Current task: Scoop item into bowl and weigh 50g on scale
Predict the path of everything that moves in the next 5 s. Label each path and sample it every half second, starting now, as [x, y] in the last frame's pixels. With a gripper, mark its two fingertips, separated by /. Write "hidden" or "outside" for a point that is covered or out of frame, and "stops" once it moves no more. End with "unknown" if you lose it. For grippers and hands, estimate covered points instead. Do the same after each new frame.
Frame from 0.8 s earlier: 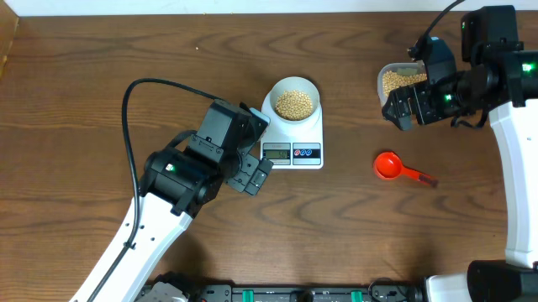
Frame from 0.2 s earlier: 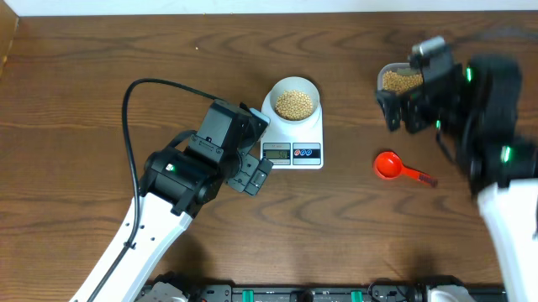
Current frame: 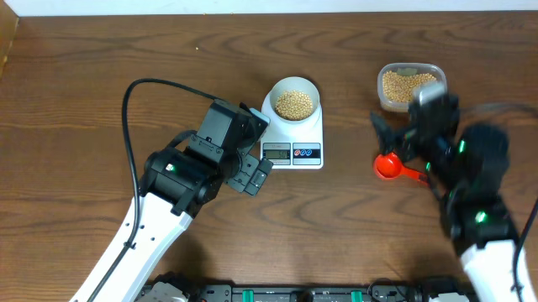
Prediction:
robot's left gripper: [223, 140]/[261, 167] [223, 140]/[261, 167] [223, 140]/[261, 167] [223, 140]/[261, 167] [223, 140]/[261, 167] [223, 140]/[261, 167] [223, 140]/[260, 168] [217, 147]/[255, 174] [148, 140]/[199, 145] [132, 168]/[178, 161] [132, 168]/[177, 159]
robot's right gripper: [371, 115]/[417, 92] [376, 160]/[421, 144] [382, 173]/[429, 162] [385, 174]/[432, 163] stops

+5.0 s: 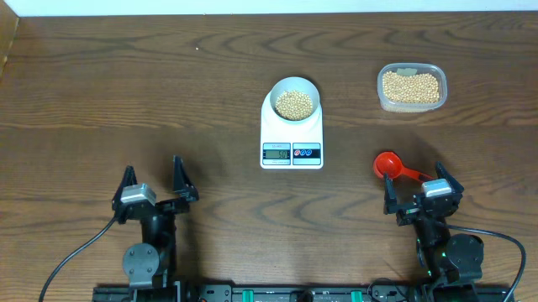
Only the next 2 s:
robot's left gripper: [132, 168]/[177, 159] [142, 175]/[184, 167] stops

